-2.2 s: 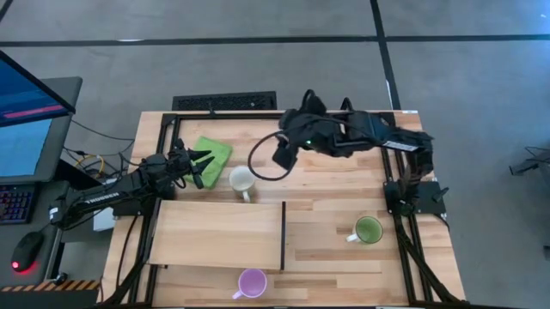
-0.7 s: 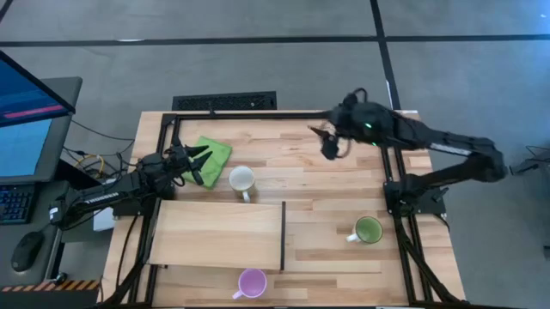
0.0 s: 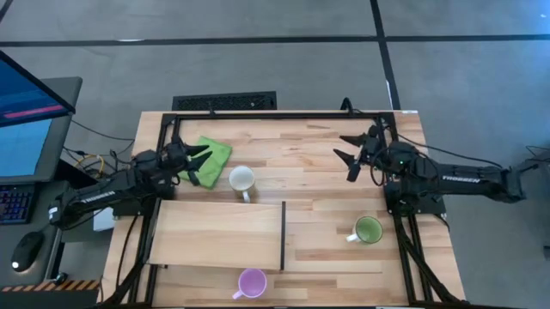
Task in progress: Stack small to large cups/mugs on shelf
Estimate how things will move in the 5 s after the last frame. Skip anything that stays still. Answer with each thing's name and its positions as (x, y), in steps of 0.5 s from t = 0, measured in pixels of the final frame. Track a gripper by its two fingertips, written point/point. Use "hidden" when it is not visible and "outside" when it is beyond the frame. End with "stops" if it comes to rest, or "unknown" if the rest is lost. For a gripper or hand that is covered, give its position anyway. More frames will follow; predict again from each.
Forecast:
robot's left gripper: (210, 146)/(212, 151) (206, 140)/(208, 146) (204, 138)/(207, 143) (198, 130)/(204, 137) (199, 131)/(205, 139) (212, 145)/(215, 155) (228, 146)/(231, 155) (233, 154)/(237, 163) (235, 161)/(239, 171) (236, 161)/(239, 171) (233, 165)/(235, 175)

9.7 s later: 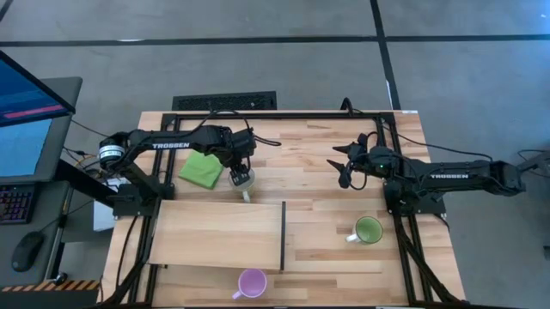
white and pale green mug: (242, 182) (242, 182) (244, 181) (239, 175) (234, 171) (226, 177) (217, 183) (210, 207) (188, 226) (175, 235) (174, 236)
robot's left gripper: (239, 163)/(243, 171) (239, 164)/(242, 171) (241, 167)/(241, 168) (237, 163)/(237, 163) (229, 150)/(229, 151) (220, 149)/(220, 149) (214, 162)/(214, 162) (209, 188)/(209, 188) (184, 209)/(184, 210) (173, 216)/(173, 216) (173, 215)/(173, 216)
robot's right gripper: (327, 160)/(332, 147) (327, 160)/(332, 147) (327, 160)/(332, 147) (327, 160)/(332, 147) (327, 160)/(332, 147) (327, 160)/(332, 147) (327, 160)/(333, 148) (326, 163)/(331, 152) (324, 170)/(329, 158) stops

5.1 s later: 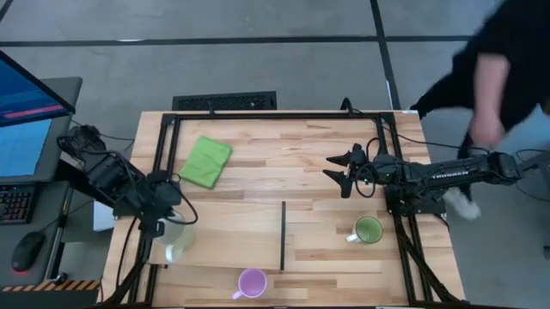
robot's left gripper: (173, 214)/(173, 215) (172, 213)/(172, 214) (171, 211)/(171, 212) (172, 212)/(172, 212) (172, 212)/(172, 213) (172, 212)/(172, 213) (172, 213)/(172, 214) (173, 211)/(173, 212) (174, 207)/(173, 215) (180, 199)/(179, 207) (182, 197)/(181, 205)

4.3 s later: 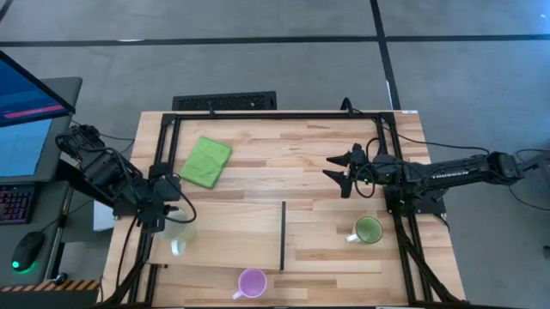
robot's left gripper: (179, 201)/(178, 209) (181, 197)/(180, 206) (186, 199)/(184, 208) (189, 200)/(187, 209) (191, 202)/(189, 210) (182, 195)/(179, 204) (182, 146)/(184, 156) (177, 164)/(177, 173) (170, 180)/(165, 189) (178, 174)/(176, 183) (178, 177)/(175, 186)

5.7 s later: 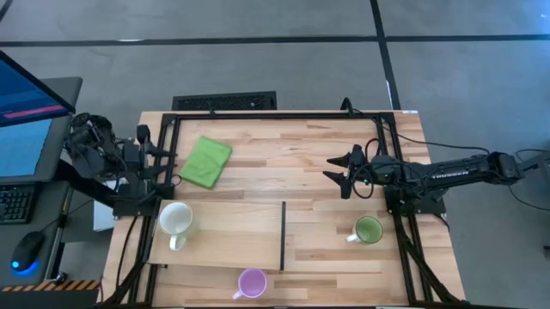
robot's left gripper: (179, 158)/(179, 166) (187, 170)/(186, 178) (195, 169)/(195, 177) (205, 160)/(205, 168) (204, 145)/(206, 153) (211, 149)/(212, 157) (210, 152)/(211, 159) stops
robot's right gripper: (323, 172)/(327, 160) (323, 173)/(327, 161) (323, 179)/(326, 166) (323, 180)/(325, 168) (323, 180)/(325, 167) (323, 183)/(325, 170) (324, 187)/(326, 175) (325, 191)/(327, 179) (339, 193)/(341, 180) (350, 195)/(353, 184) (360, 209)/(357, 195)

